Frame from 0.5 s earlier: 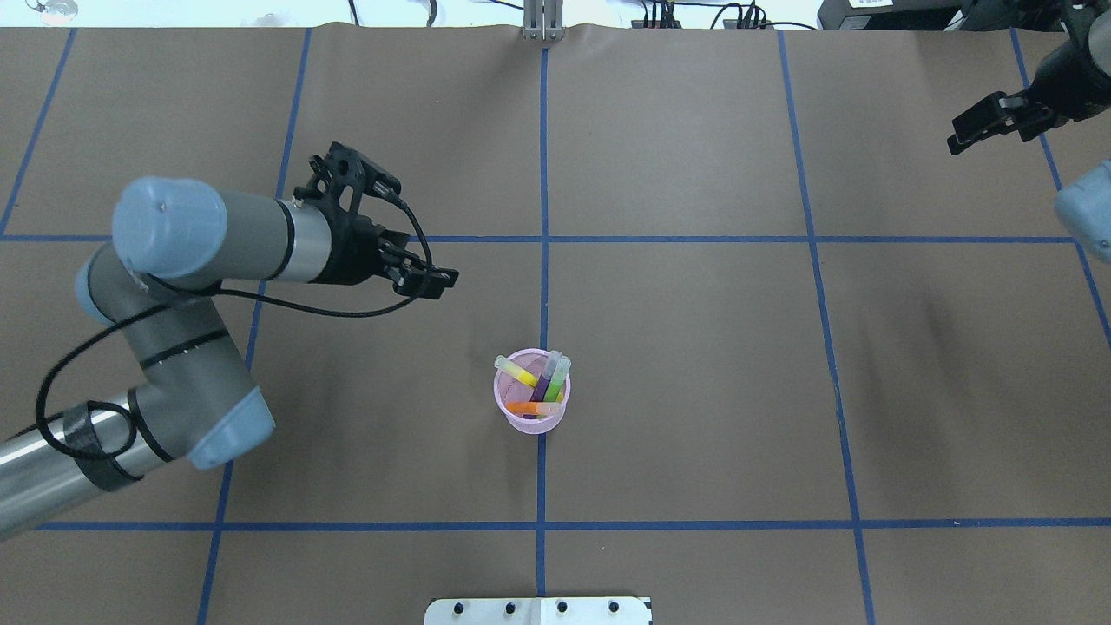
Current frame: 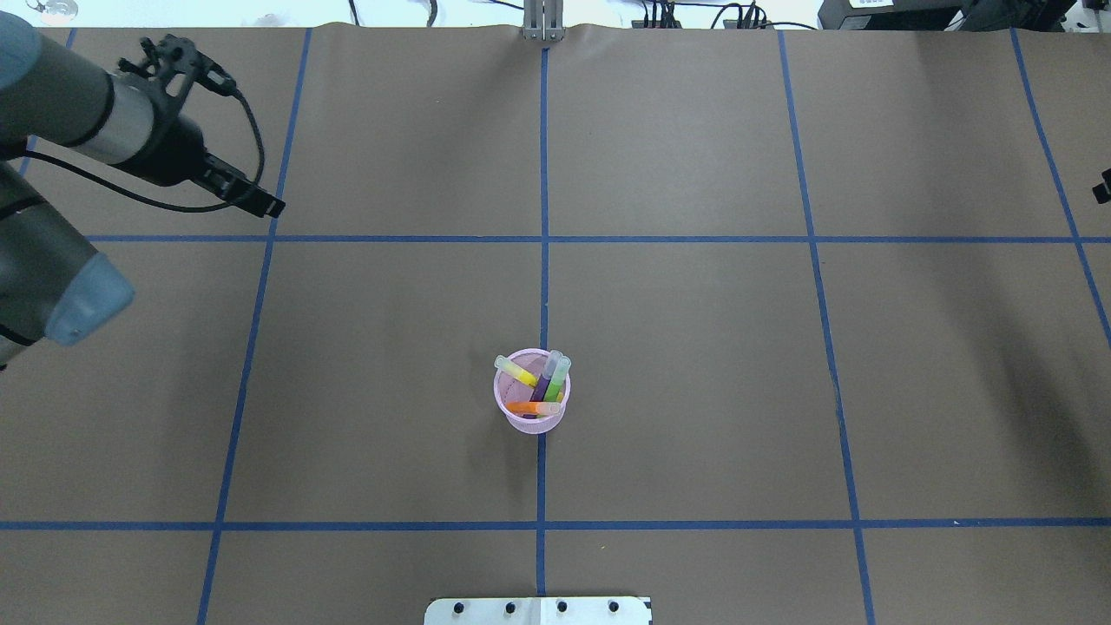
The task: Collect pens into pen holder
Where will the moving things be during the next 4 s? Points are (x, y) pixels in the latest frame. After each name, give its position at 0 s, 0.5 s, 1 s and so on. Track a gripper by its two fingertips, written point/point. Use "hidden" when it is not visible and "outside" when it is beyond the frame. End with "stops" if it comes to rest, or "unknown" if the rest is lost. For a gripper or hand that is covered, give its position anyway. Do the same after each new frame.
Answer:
robot's left gripper: (231, 178)/(277, 211) (29, 154)/(75, 189) outside outside outside outside outside outside outside
robot's right gripper: (1104, 200)/outside outside outside stops

